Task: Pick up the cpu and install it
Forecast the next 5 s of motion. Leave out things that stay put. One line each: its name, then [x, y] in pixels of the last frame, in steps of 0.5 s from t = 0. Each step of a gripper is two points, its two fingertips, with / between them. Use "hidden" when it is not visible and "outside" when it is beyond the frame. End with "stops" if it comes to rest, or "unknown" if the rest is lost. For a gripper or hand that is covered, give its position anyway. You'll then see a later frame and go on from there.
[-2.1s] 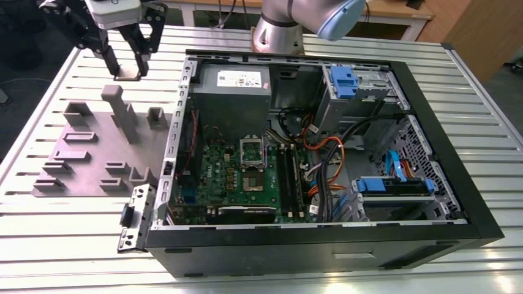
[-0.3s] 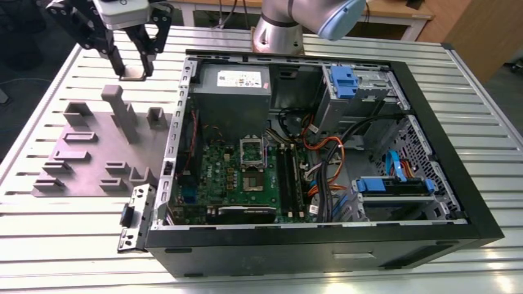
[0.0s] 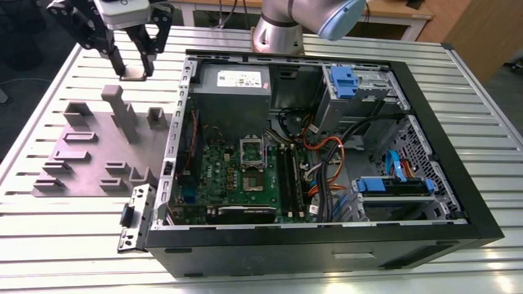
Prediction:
square silver CPU chip: [133, 73] [134, 73] [135, 73] [136, 73] [137, 73] [138, 73] [139, 73] [140, 73] [141, 73] stops
gripper: [151, 77]/[125, 76] [152, 77]/[126, 76] [153, 77]/[127, 76] [154, 77]/[128, 77] [154, 77]/[129, 77] [155, 77]/[130, 77] [156, 77]/[131, 77] [157, 77]/[132, 77] [159, 77]/[133, 77] stops

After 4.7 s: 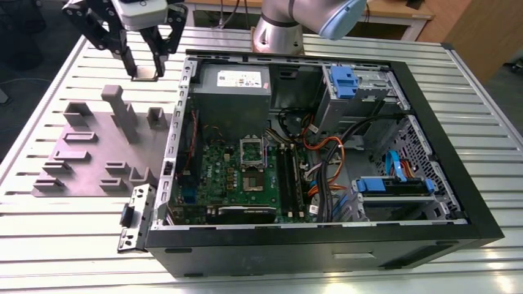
square silver CPU chip: [145, 73] [145, 74] [146, 75] [148, 75] [150, 76] [152, 76] [154, 76] [156, 77] stops
gripper: [162, 77]/[137, 77] [162, 78]/[137, 77] [162, 80]/[136, 79] [163, 80]/[137, 80] [167, 80]/[141, 80] [169, 80]/[144, 80] [172, 80]/[147, 80] [174, 80]/[148, 80] stops

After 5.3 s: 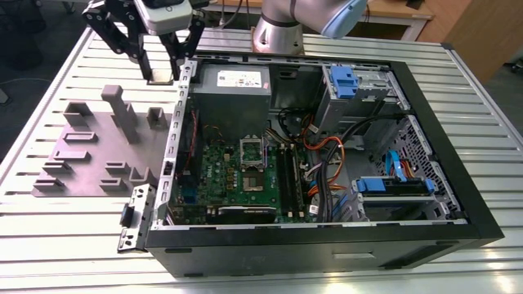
square silver CPU chip: [161, 77] [162, 77] [162, 77] [163, 77] [163, 77] [164, 77] [165, 79] [164, 84] [165, 85] [176, 86] [185, 87]
gripper: [177, 81]/[152, 80] [178, 81]/[153, 80] [179, 81]/[153, 80] [179, 81]/[154, 80] [180, 81]/[155, 80] [181, 81]/[156, 80] [181, 83]/[156, 82] [180, 88]/[155, 87] [182, 89]/[156, 89] [193, 90]/[167, 89] [202, 90]/[177, 89]

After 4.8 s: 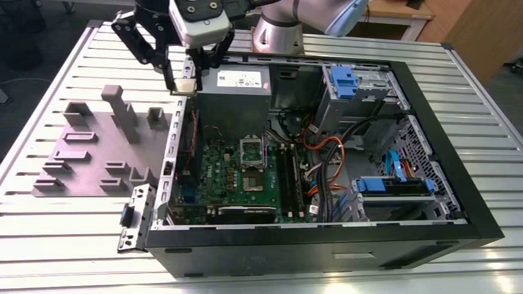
square silver CPU chip: [185, 87] [186, 87] [187, 89] [187, 91] [187, 91] [189, 91] [192, 92] [196, 94] [200, 96] [203, 97] [207, 98]
gripper: [200, 90]/[174, 89] [203, 90]/[178, 90] [203, 93]/[178, 92] [203, 94]/[177, 94] [203, 94]/[178, 94] [204, 94]/[179, 94] [209, 95]/[184, 94] [213, 98]/[188, 97] [215, 102]/[189, 101] [223, 103]/[197, 102] [228, 104]/[202, 103]

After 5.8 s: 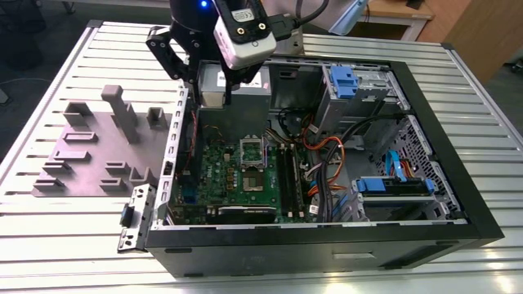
square silver CPU chip: [212, 100] [212, 102] [212, 103] [212, 104] [219, 105] [227, 109] [235, 113] [242, 118] [248, 121] [250, 122] [253, 122]
gripper: [229, 104]/[203, 103] [229, 104]/[203, 103] [229, 104]/[203, 103] [229, 107]/[203, 106] [235, 109]/[209, 108] [244, 112]/[218, 111] [251, 116]/[226, 115] [259, 120]/[235, 120] [264, 124]/[240, 123] stops

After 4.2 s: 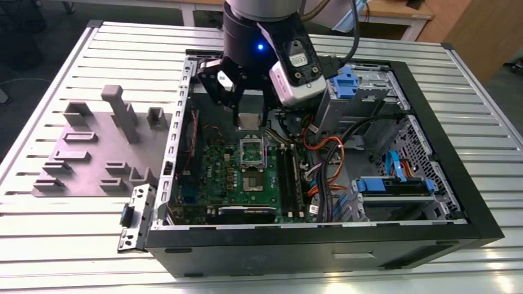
square silver CPU chip: [248, 122] [251, 122] [253, 122] [253, 122] [253, 126] [254, 130] [254, 132] stops
gripper: [264, 124]/[240, 124] [266, 124]/[243, 124] [267, 125]/[244, 124] [267, 125]/[244, 124] [268, 129]/[244, 128] [269, 133]/[246, 132] stops

